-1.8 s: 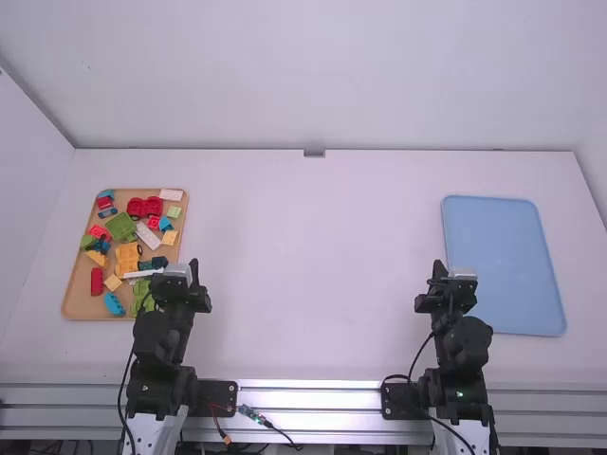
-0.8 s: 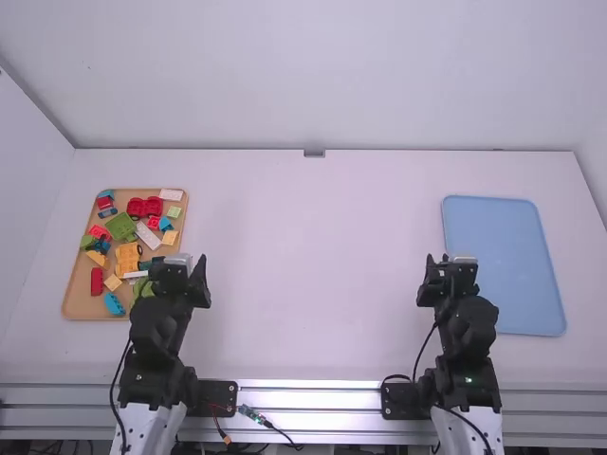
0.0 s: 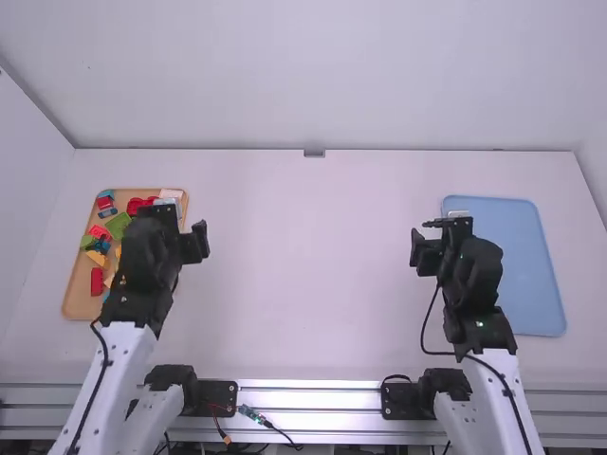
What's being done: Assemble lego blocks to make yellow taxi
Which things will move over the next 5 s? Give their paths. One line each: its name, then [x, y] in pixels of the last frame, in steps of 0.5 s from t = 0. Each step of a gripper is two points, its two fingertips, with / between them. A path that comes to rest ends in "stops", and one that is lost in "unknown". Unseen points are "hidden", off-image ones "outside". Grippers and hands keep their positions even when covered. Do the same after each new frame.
yellow wheeled car base: [128, 259] [128, 259] [128, 259] [128, 259] [128, 259] [128, 259] [128, 259] [129, 259] [137, 247] [166, 230] [255, 253]
robot's left gripper: [171, 227]/[203, 224] [119, 213]/[160, 202] [92, 226]/[133, 214] [89, 236]/[130, 225] [104, 245]/[141, 233] [107, 255]/[140, 244] [113, 254]/[143, 245] [120, 254]/[140, 248] [120, 252]/[139, 244] [150, 209]/[171, 205] [258, 228]/[274, 241]
robot's right gripper: [414, 230]/[448, 227] [404, 212]/[446, 207] [402, 206]/[447, 200] [402, 206]/[447, 200] [402, 205]/[447, 198] [402, 206]/[447, 198] [402, 205]/[447, 198] [402, 206]/[447, 199] [402, 206]/[447, 199] [402, 205]/[447, 199] [404, 210]/[449, 204]

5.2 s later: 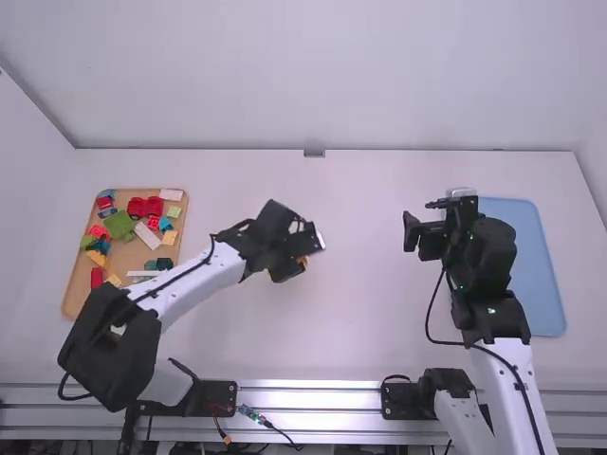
yellow wheeled car base: [291, 262] [301, 272] [304, 277] stops
robot's left gripper: [289, 246]/[298, 266] [310, 269]/[311, 289] [315, 270]/[316, 291] [315, 262]/[315, 298] [247, 192]/[273, 226] [133, 207]/[175, 202] [142, 227]/[179, 222] [144, 224]/[170, 225] [150, 232]/[174, 234] [154, 230]/[176, 233] [161, 232]/[179, 234]

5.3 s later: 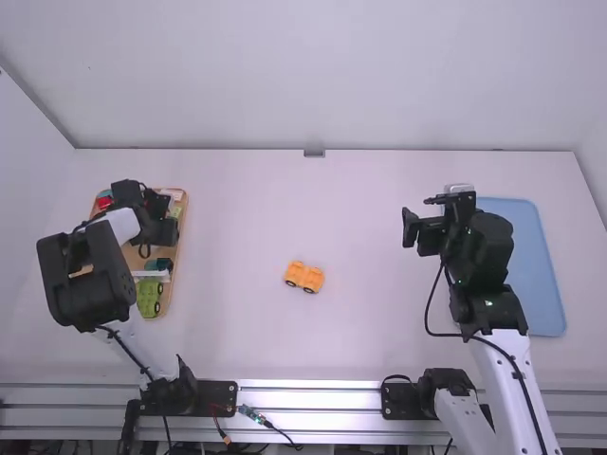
yellow square brick: [170, 237] hidden hidden hidden hidden [302, 234] [343, 271] [353, 283] [358, 287] stops
robot's left gripper: [160, 233]/[177, 235] [160, 235]/[177, 237] [166, 238]/[176, 238] [165, 231]/[174, 231] [201, 212]/[210, 215] [293, 234]/[297, 243] [345, 264]/[345, 275] [355, 282]/[354, 292] [359, 281]/[359, 291] [357, 276]/[356, 303] [350, 259]/[349, 297]
robot's right gripper: [404, 209]/[450, 203] [404, 209]/[450, 203] [405, 209]/[450, 203] [405, 209]/[451, 203] [404, 209]/[451, 203] [405, 209]/[451, 203] [426, 215]/[475, 214] [426, 217]/[474, 215] [425, 216]/[473, 214] [420, 217]/[468, 213] [413, 219]/[460, 208]

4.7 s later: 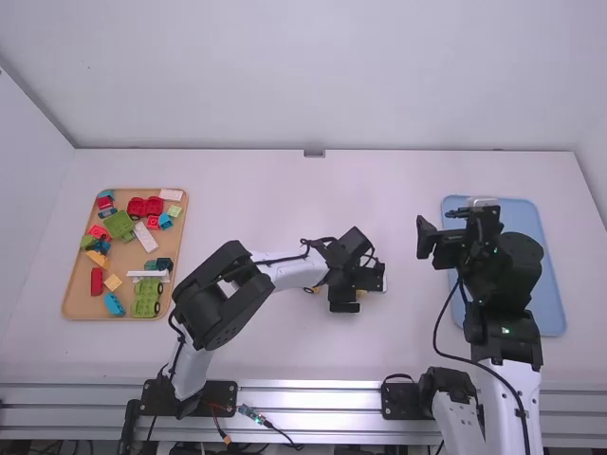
robot's left gripper: [356, 272]/[355, 308] [332, 238]/[329, 277] [292, 223]/[286, 262] [294, 243]/[284, 282] [295, 243]/[290, 282] [296, 245]/[291, 284] [296, 245]/[291, 284] [296, 245]/[291, 284] [300, 255]/[294, 292] [304, 259]/[298, 295] [304, 264]/[300, 292]
robot's right gripper: [419, 217]/[467, 212] [402, 221]/[444, 205] [377, 245]/[404, 216] [356, 289]/[365, 251] [358, 303]/[359, 268] [354, 302]/[355, 266] [355, 298]/[357, 266] [354, 295]/[354, 274] [350, 295]/[351, 278] stops

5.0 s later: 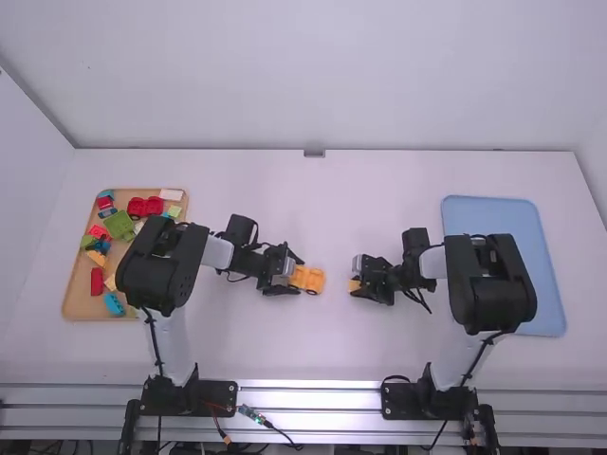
yellow wheeled car base: [305, 278] [305, 278] [307, 282] [309, 277] [312, 282] [314, 282] [316, 282] [319, 283] stops
yellow square brick: [357, 286] [357, 286] [357, 285] [357, 284] [357, 284] [349, 281] [341, 278] [329, 277] stops
robot's left gripper: [304, 264]/[300, 292] [312, 265]/[306, 297] [310, 274]/[307, 293] [312, 269]/[312, 288] [313, 274]/[313, 293] [314, 272]/[313, 292] [318, 275]/[318, 295] stops
robot's right gripper: [352, 293]/[352, 281] [352, 293]/[352, 282] [352, 291]/[353, 281] [352, 291]/[353, 280] [352, 291]/[353, 281] [348, 289]/[348, 278] [335, 282]/[335, 272] [324, 283]/[324, 272] stops

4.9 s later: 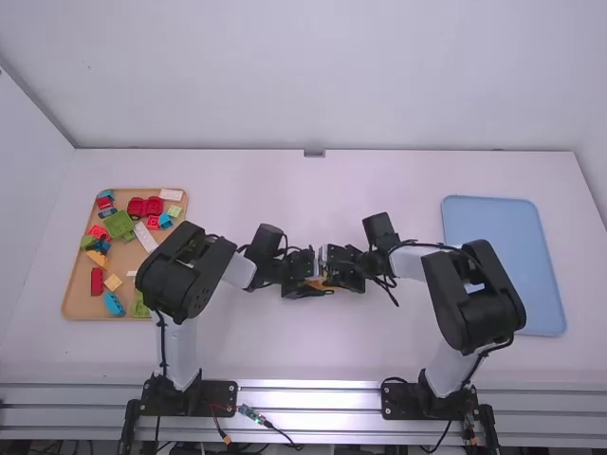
robot's left gripper: [322, 273]/[322, 292] [322, 272]/[322, 292] [322, 273]/[322, 292] [322, 273]/[322, 292] [322, 273]/[322, 292] [322, 272]/[322, 291] [322, 272]/[323, 291] [323, 272]/[323, 291] [322, 272]/[323, 291] [318, 260]/[319, 294] [290, 261]/[291, 291]
robot's right gripper: [324, 282]/[324, 272] [323, 287]/[324, 267] [332, 274]/[332, 274] [322, 276]/[322, 276] [326, 276]/[326, 276] [326, 276]/[326, 276] [327, 277]/[327, 277] [335, 270]/[335, 270] [360, 264]/[377, 233] [359, 265]/[382, 236] [360, 263]/[383, 234]

